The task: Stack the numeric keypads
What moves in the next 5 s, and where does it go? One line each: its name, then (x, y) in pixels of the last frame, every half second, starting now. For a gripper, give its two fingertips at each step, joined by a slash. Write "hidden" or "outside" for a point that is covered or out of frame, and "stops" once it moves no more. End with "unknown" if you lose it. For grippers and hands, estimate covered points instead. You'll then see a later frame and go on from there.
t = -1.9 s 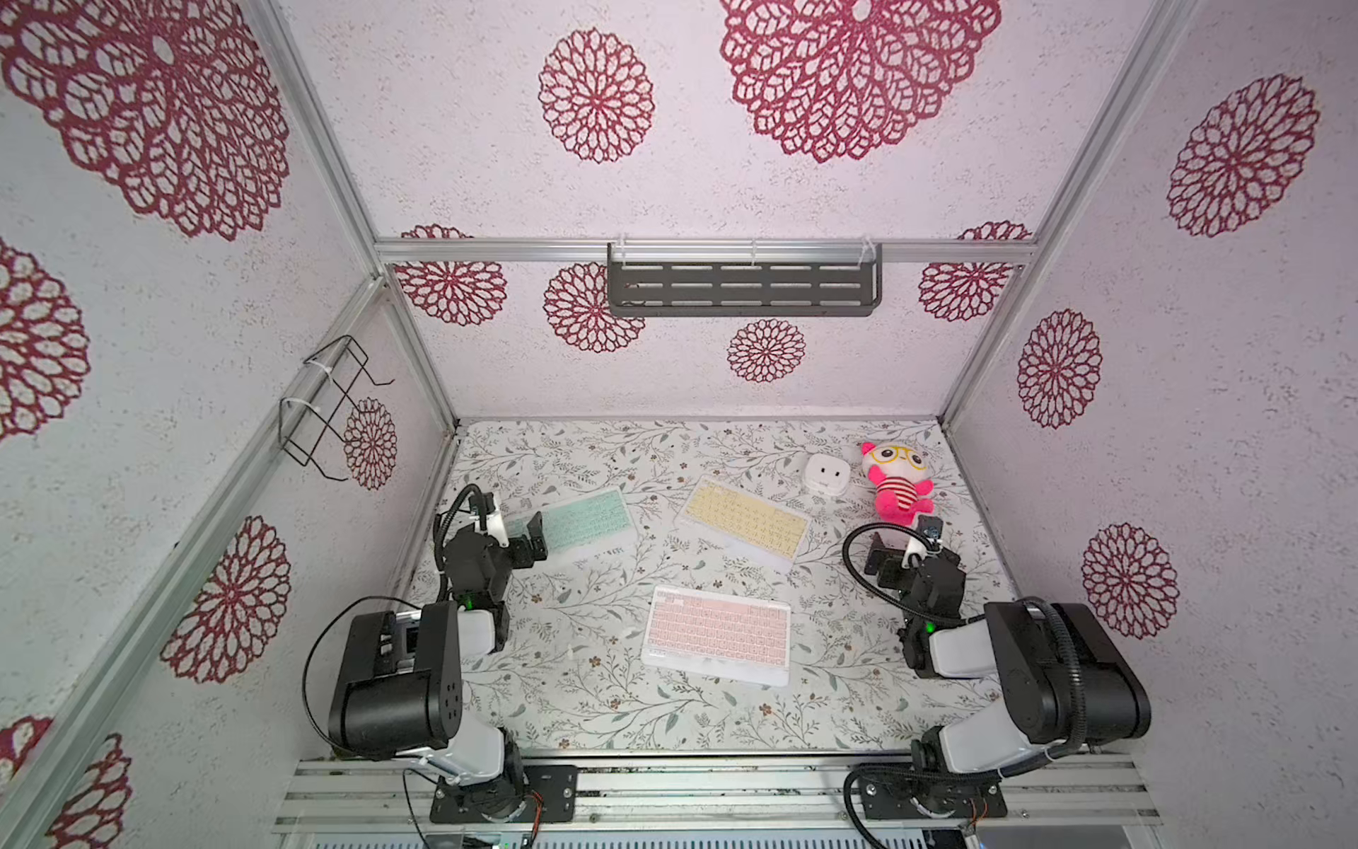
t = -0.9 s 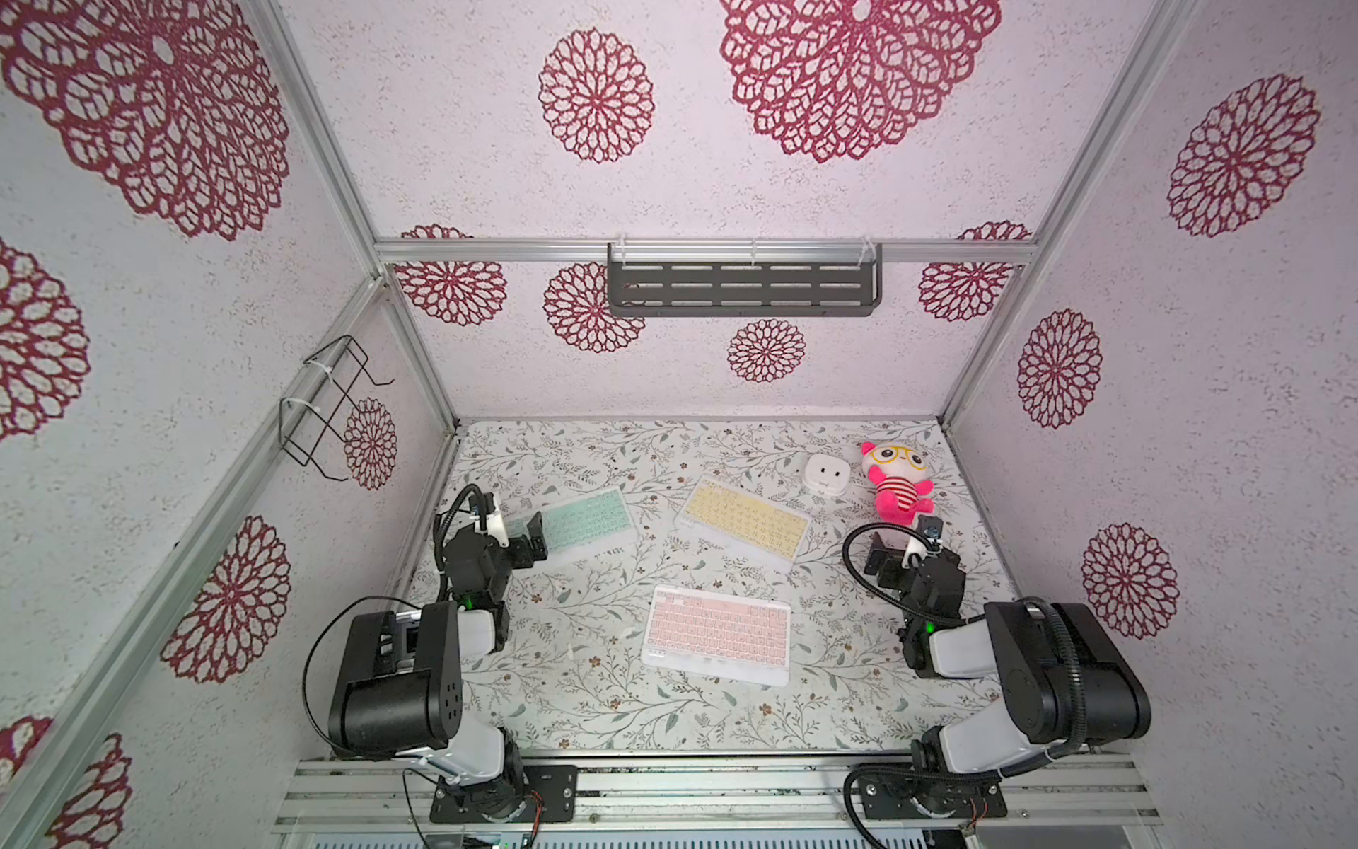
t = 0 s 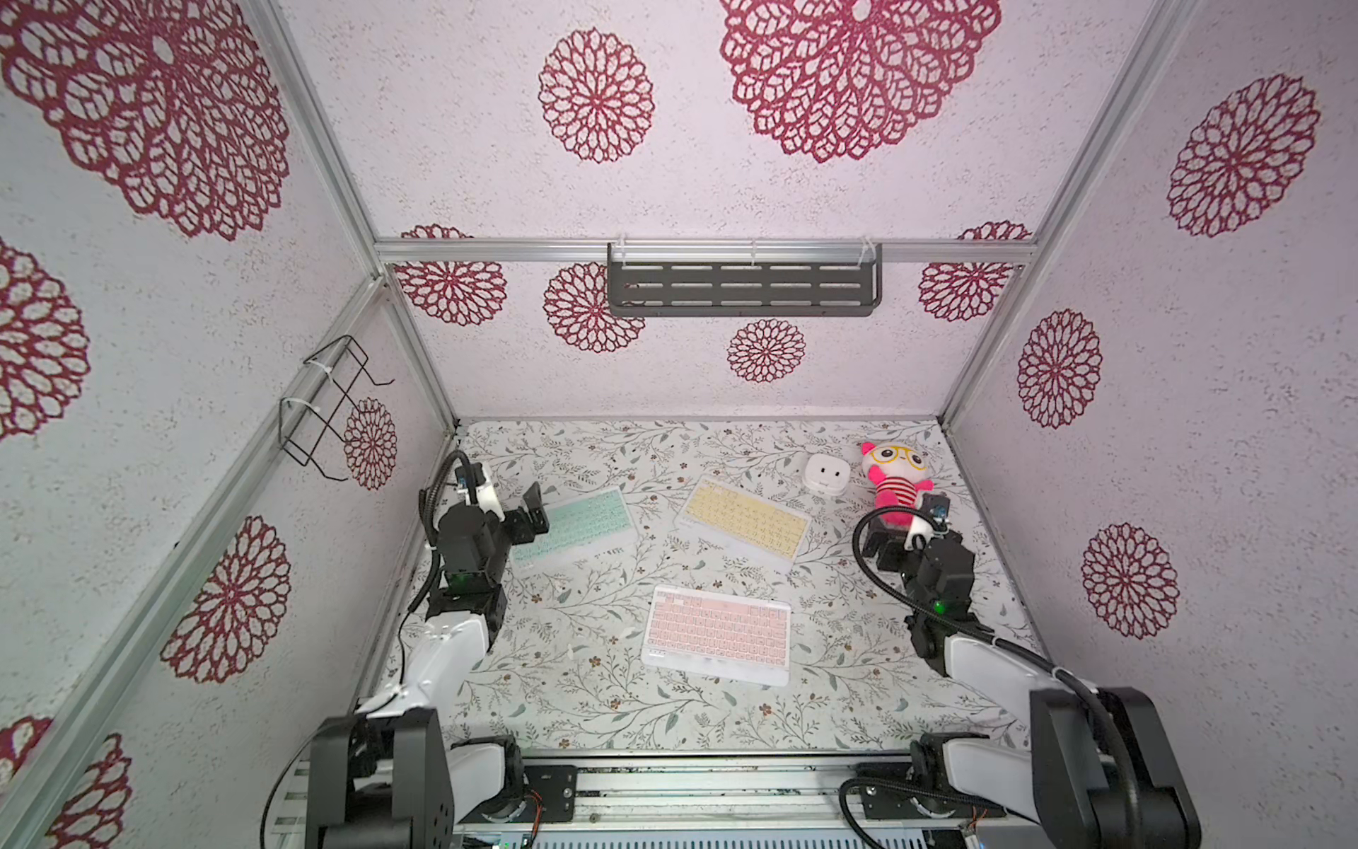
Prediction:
yellow keypad: (745, 524) (745, 524) (745, 524) (745, 524) (745, 525) (745, 533) (736, 549) (736, 552) (734, 552) (732, 558) (745, 562)
robot's left gripper: (484, 496)/(538, 487) (624, 529)/(662, 512) (678, 510)/(719, 495) (677, 482)/(723, 483) (673, 498)/(716, 498) (687, 513)/(732, 514) (667, 552)/(714, 548) (662, 556)/(710, 552) (667, 556)/(715, 551) (665, 553)/(711, 545) (679, 550)/(723, 536)
robot's right gripper: (872, 516)/(927, 523) (777, 538)/(814, 549) (775, 540)/(811, 563) (801, 528)/(843, 556) (780, 521)/(821, 545) (764, 524)/(807, 544) (748, 542)/(794, 554) (749, 535)/(797, 545) (747, 546)/(795, 554) (742, 555)/(790, 562) (724, 540)/(770, 549)

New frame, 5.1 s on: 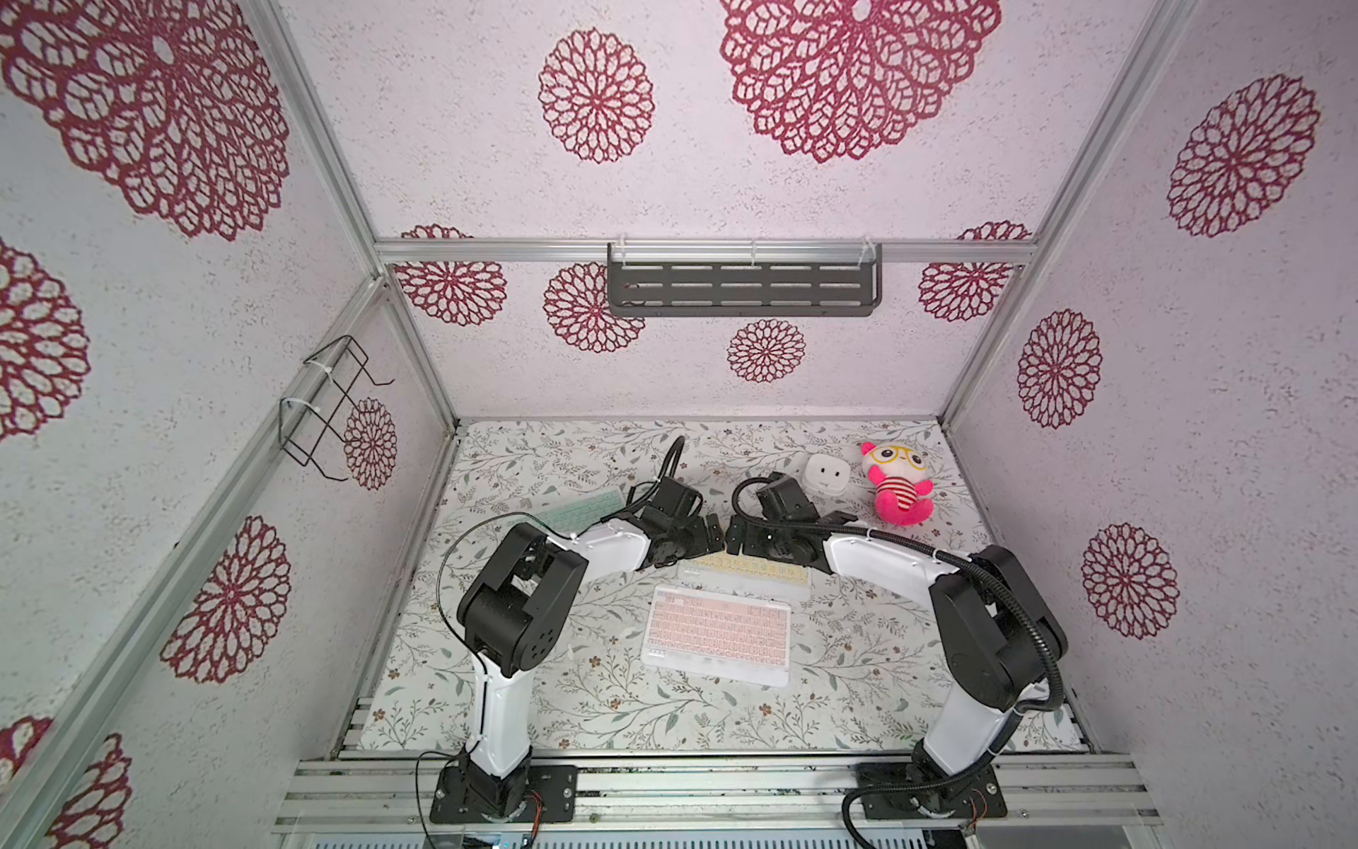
yellow keypad: (747, 562) (751, 558) (745, 558) (728, 554) (721, 552) (721, 550) (719, 550) (716, 550) (710, 548) stops
robot's left gripper: (680, 550)/(724, 537) (654, 557)/(702, 551) (651, 556)/(699, 552) (655, 560)/(702, 552) (655, 559)/(702, 551) (655, 559)/(702, 551) (655, 560)/(702, 551) (653, 559)/(700, 552) (645, 558)/(693, 551) (640, 551)/(686, 541) (638, 548)/(684, 537)
robot's right gripper: (728, 536)/(774, 544) (781, 537)/(827, 554) (765, 545)/(811, 560) (737, 532)/(782, 545) (742, 540)/(789, 548) (740, 542)/(787, 550) (735, 547)/(783, 555) (731, 545)/(776, 554) (729, 540)/(767, 552) stops

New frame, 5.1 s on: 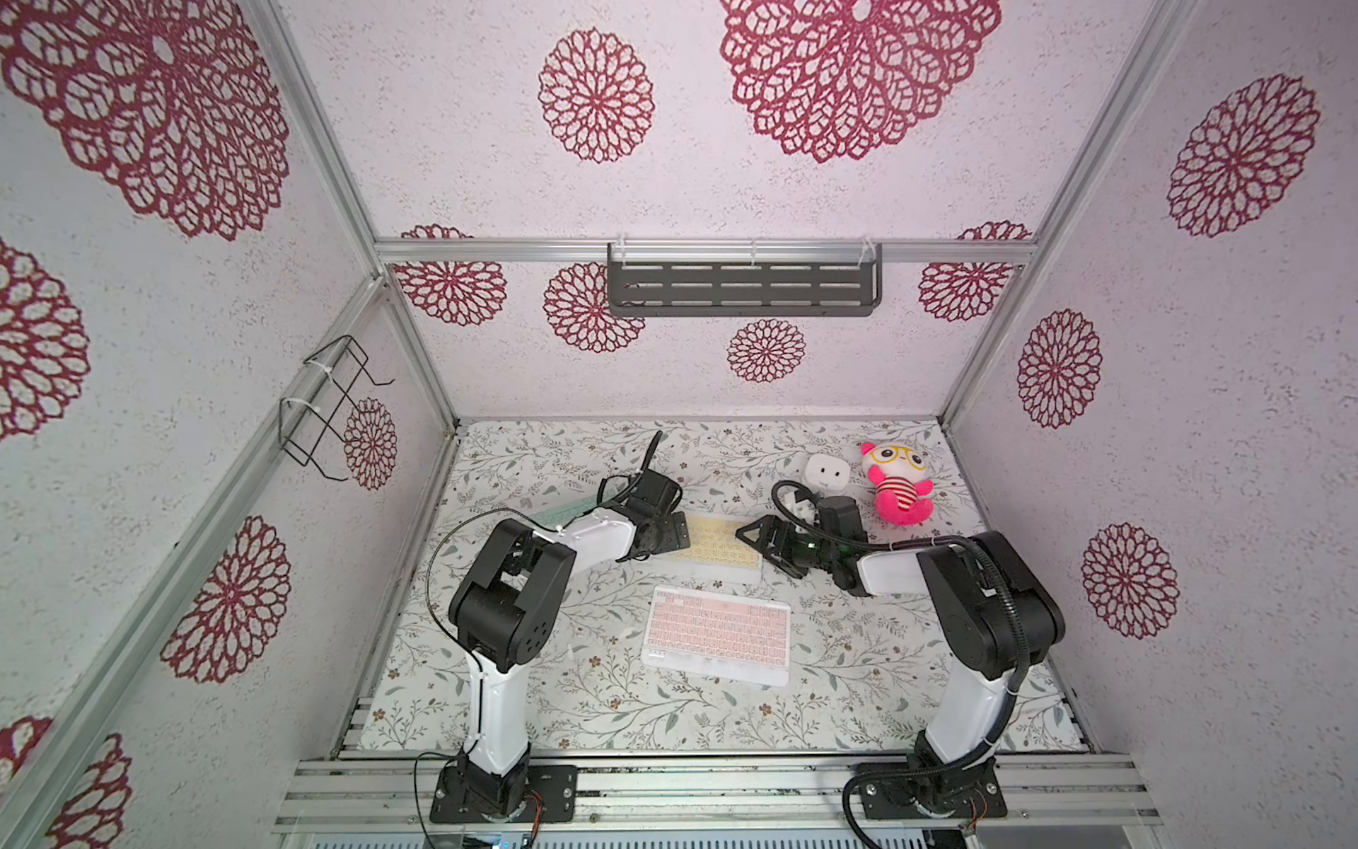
yellow keypad: (700, 545) (702, 543) (714, 542) (724, 539) (730, 534) (738, 522) (746, 514) (738, 515) (734, 512) (731, 513) (725, 531)
robot's left gripper: (638, 547)/(683, 536) (636, 546)/(681, 535) (652, 543)/(696, 531) (663, 543)/(706, 531) (665, 545)/(708, 532) (646, 560)/(687, 543) (661, 534)/(689, 517) (670, 532)/(695, 516) (678, 523)/(691, 512) (681, 515)/(685, 511) (676, 525)/(679, 523)
robot's right gripper: (735, 534)/(759, 554) (739, 527)/(756, 551) (726, 543)/(735, 571) (738, 543)/(756, 562) (756, 549)/(762, 556) (760, 533)/(761, 535) (773, 524)/(775, 525) (771, 524)/(772, 525) (769, 522)/(769, 524) (767, 524)/(767, 536) (777, 517)/(792, 539)

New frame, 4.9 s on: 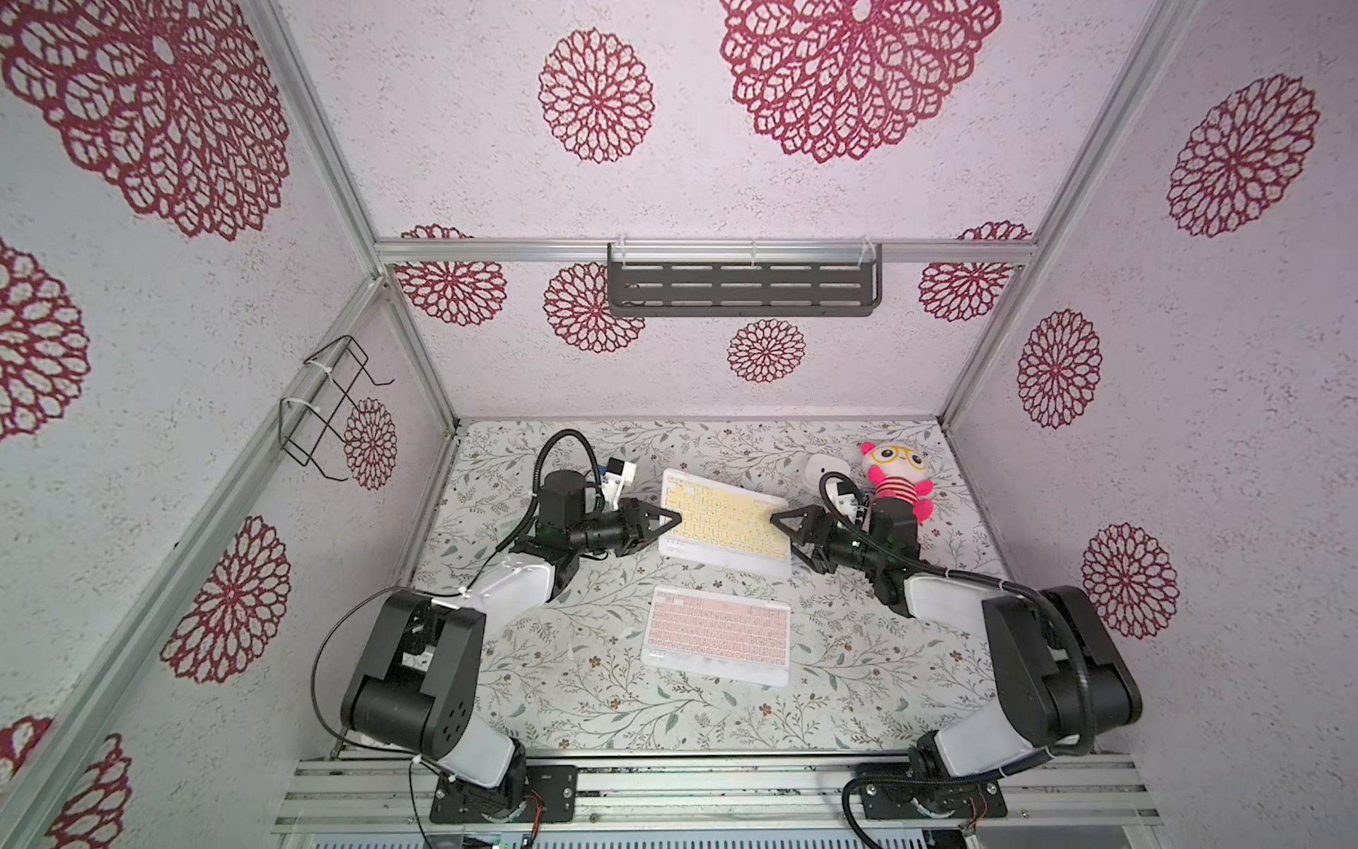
yellow keypad: (726, 524) (721, 573) (726, 609) (726, 618) (717, 624) stops
robot's left gripper: (678, 521)/(681, 518) (672, 568)/(674, 566) (676, 603)/(678, 600) (674, 612)/(677, 608) (666, 626)/(677, 615) (653, 622)/(674, 604) (616, 625)/(649, 605) (525, 582)/(574, 555) (483, 581)/(526, 549) (503, 560)/(545, 530) (543, 534)/(587, 515)
robot's right gripper: (773, 518)/(785, 539) (786, 565)/(816, 587) (773, 606)/(808, 626) (758, 606)/(792, 625) (751, 606)/(787, 624) (750, 607)/(787, 626) (750, 607)/(788, 625) (756, 577)/(799, 588) (746, 552)/(790, 558) stops

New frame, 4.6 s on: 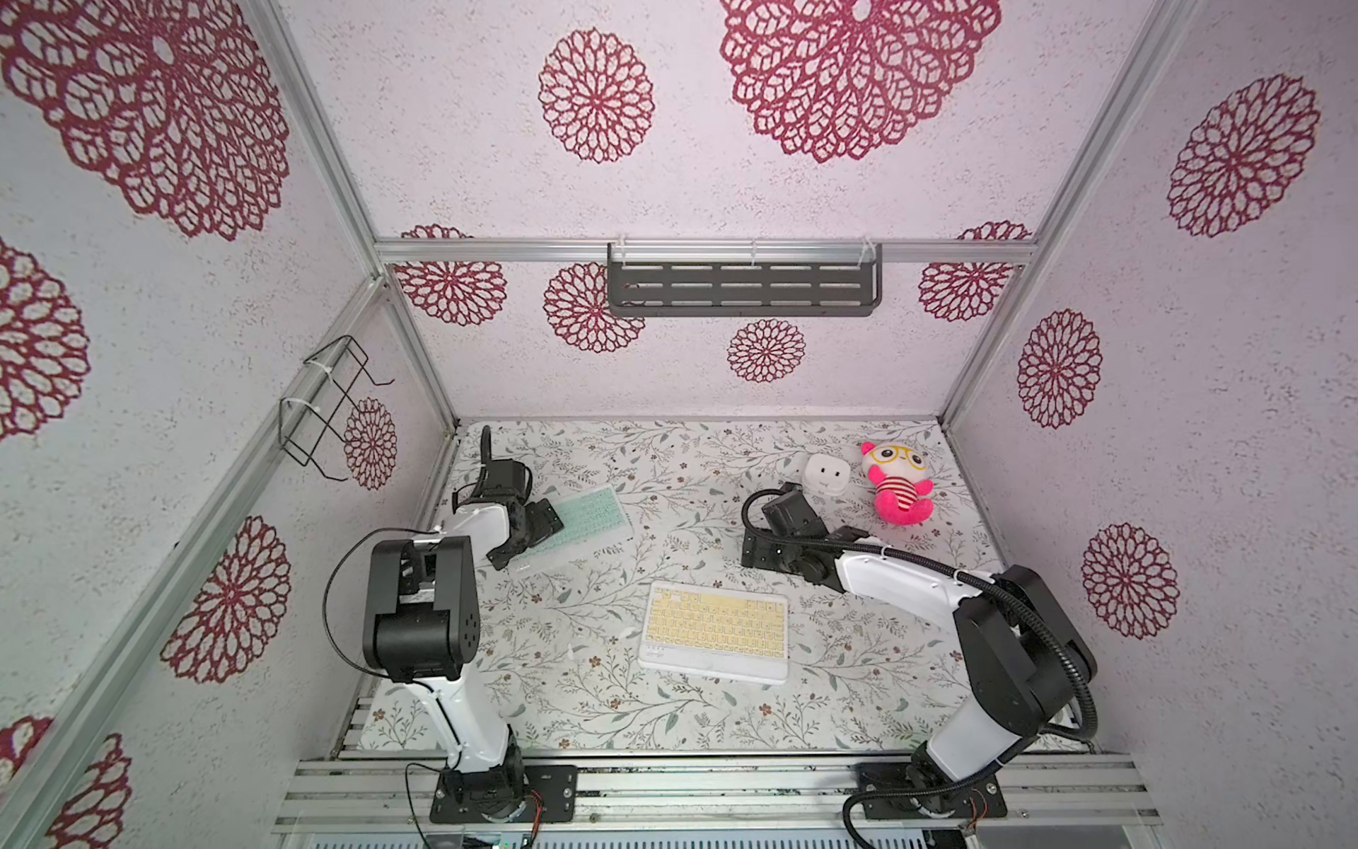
mint green keypad: (564, 529) (564, 529) (564, 529) (571, 529) (642, 517) (668, 507) (678, 511) (694, 528) (711, 544) (715, 546) (722, 548)
robot's left gripper: (510, 553)/(552, 525) (537, 537)/(582, 517) (488, 560)/(529, 529) (508, 540)/(545, 510) (582, 522)/(622, 502) (608, 516)/(649, 499) (613, 510)/(654, 494) (645, 528)/(689, 517) (644, 545)/(691, 539) (647, 545)/(693, 539) (659, 548)/(705, 541)
robot's right gripper: (746, 546)/(790, 553) (751, 547)/(795, 554) (753, 547)/(797, 555) (759, 548)/(803, 557) (746, 520)/(785, 530) (730, 499)/(767, 504) (707, 493)/(741, 494) (730, 544)/(768, 547) (746, 552)/(786, 558) (752, 548)/(793, 554) (748, 539)/(789, 547)

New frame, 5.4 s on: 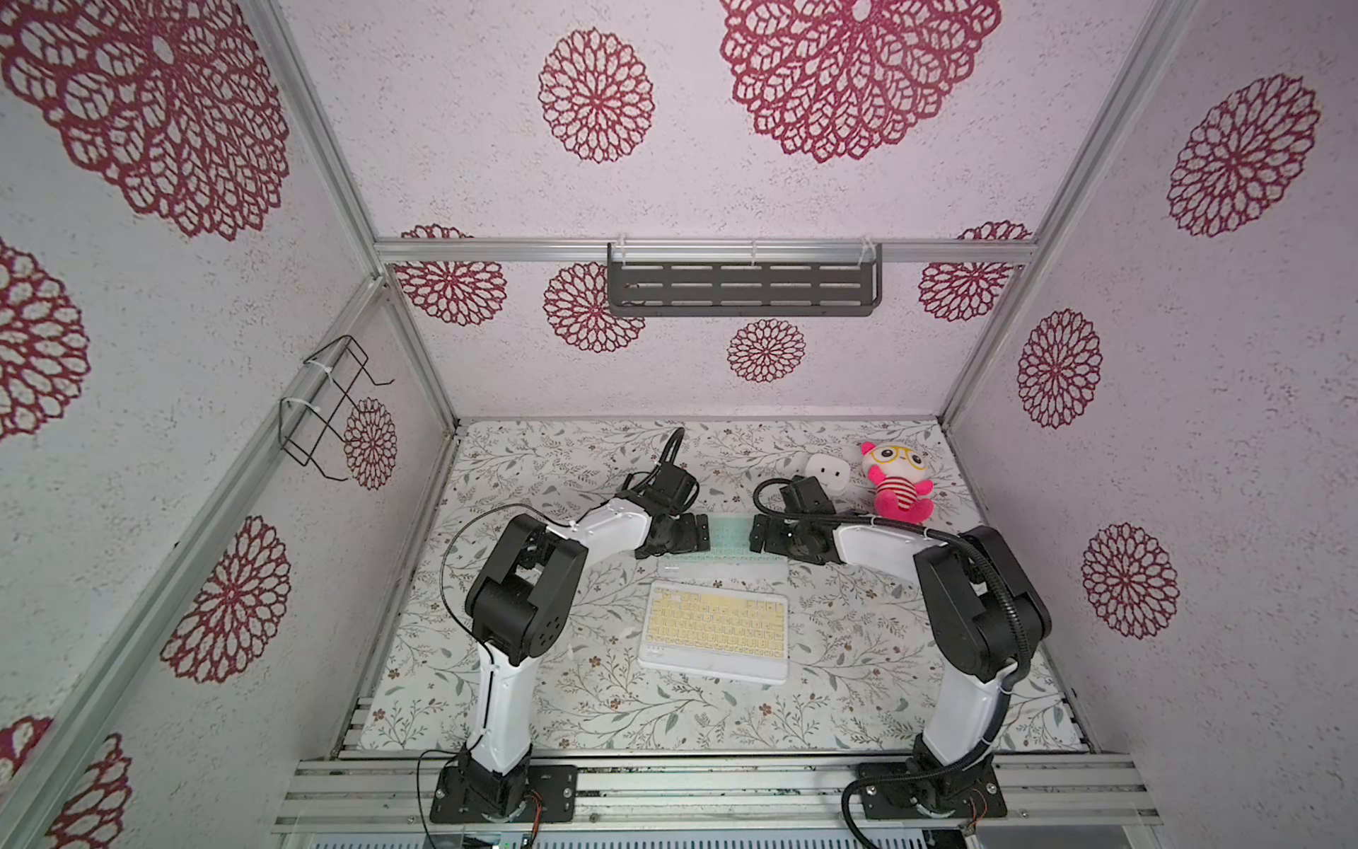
mint green keypad: (724, 548) (721, 548) (721, 545) (717, 540) (717, 537) (724, 537) (734, 533) (743, 524) (736, 518) (726, 509) (724, 508)
robot's left gripper: (659, 548)/(705, 541) (659, 548)/(706, 541) (659, 550)/(705, 540) (654, 542)/(698, 531) (656, 538)/(700, 526) (664, 535)/(707, 524) (669, 536)/(711, 524) (668, 538)/(709, 526) (637, 560)/(677, 541) (656, 538)/(685, 520) (670, 522)/(682, 512)
robot's right gripper: (751, 537)/(796, 547) (738, 537)/(781, 545) (741, 532)/(780, 544) (745, 526)/(774, 546) (749, 520)/(762, 544) (742, 535)/(749, 559) (752, 543)/(761, 557) (760, 536)/(762, 540) (759, 527)/(760, 529) stops

